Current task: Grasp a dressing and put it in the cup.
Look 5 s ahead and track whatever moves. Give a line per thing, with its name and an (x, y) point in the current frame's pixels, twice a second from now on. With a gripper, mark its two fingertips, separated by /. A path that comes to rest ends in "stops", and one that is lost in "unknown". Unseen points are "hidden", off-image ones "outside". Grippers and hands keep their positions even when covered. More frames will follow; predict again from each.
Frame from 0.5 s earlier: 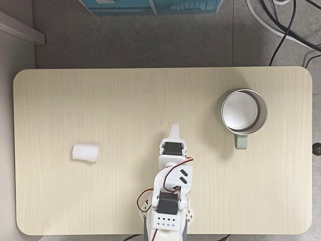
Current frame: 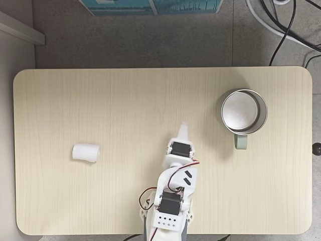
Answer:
white gauze dressing roll: (86, 153) (86, 153) (86, 153) (86, 153) (86, 153) (86, 153) (86, 153) (86, 153) (86, 153) (90, 153) (92, 150)
white robot gripper: (184, 124)/(184, 122) (176, 124)/(176, 123) (169, 125)/(169, 124) (142, 129)/(142, 129) (108, 134)/(110, 137) (88, 133)/(95, 151) (78, 132)/(89, 162) (74, 134)/(85, 164) (75, 138)/(85, 163) (86, 148)/(84, 159) (87, 145)/(84, 155)

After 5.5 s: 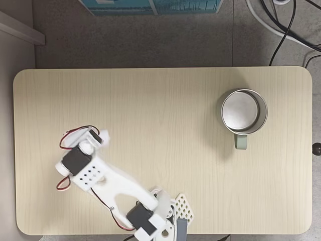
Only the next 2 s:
white gauze dressing roll: (95, 137) (155, 126) (238, 124) hidden hidden
white robot gripper: (93, 133)/(91, 142) (146, 115)/(147, 125) (236, 115)/(232, 124) (256, 103)/(249, 115) (263, 86)/(247, 114)

